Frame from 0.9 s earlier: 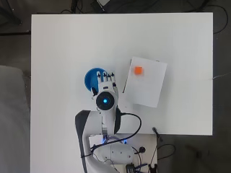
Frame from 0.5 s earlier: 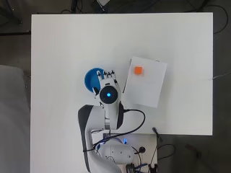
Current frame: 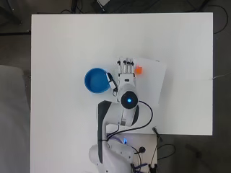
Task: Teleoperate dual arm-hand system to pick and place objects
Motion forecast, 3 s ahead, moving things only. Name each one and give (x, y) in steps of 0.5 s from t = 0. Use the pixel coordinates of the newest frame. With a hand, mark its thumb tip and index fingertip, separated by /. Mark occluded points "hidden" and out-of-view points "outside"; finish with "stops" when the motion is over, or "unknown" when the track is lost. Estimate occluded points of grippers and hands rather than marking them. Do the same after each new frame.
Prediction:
orange cube: (138, 70) (138, 70) (125, 70) (111, 71) (103, 75) (99, 79) (100, 80)
white five-fingered robot hand: (108, 73)/(119, 58) (128, 74)/(139, 58) (116, 72)/(124, 60) (104, 71)/(108, 62) (96, 74)/(98, 67) (92, 76)/(94, 65) (91, 75)/(97, 58)

